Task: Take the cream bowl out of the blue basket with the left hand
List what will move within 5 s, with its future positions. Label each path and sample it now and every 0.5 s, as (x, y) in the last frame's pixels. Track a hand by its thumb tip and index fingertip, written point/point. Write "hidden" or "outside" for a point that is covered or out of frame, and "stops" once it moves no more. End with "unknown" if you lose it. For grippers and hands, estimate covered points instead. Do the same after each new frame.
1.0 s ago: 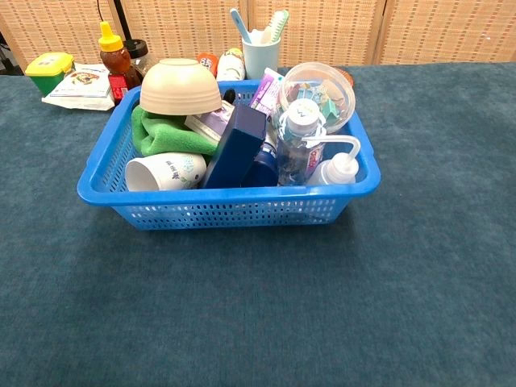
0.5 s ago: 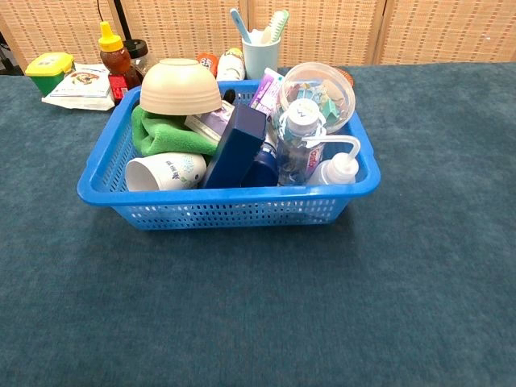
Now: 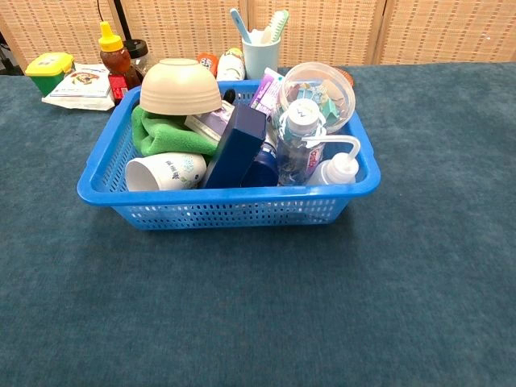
cream bowl: (181, 88) (181, 88) (181, 88) (181, 88) (176, 86) (150, 47) (27, 60) (33, 98) (62, 125) (74, 135) (74, 135)
left robot hand: outside (98, 82)/(139, 0) (152, 81)/(202, 8) (179, 102)/(220, 38) (175, 100)/(207, 56) (148, 62)/(178, 20) (21, 78)/(52, 32) (34, 113)/(56, 73) (37, 111)/(68, 49) (49, 95)/(68, 25) (114, 104)/(156, 14)

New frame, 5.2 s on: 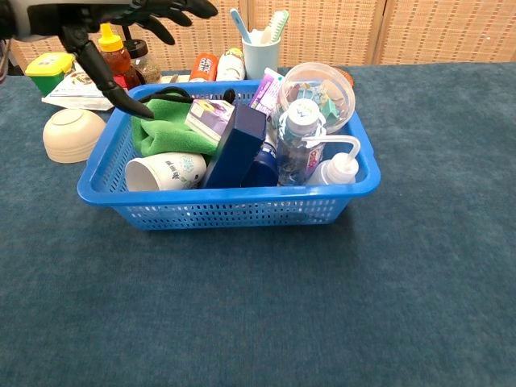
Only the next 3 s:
dark blue box: (234, 152) (234, 152) (233, 153) (228, 143) (180, 98) (77, 29) hidden
left robot hand: (152, 116)/(216, 13) (203, 149)/(264, 50) (234, 160)/(277, 89) (234, 141)/(259, 92) (223, 111)/(247, 58) outside outside

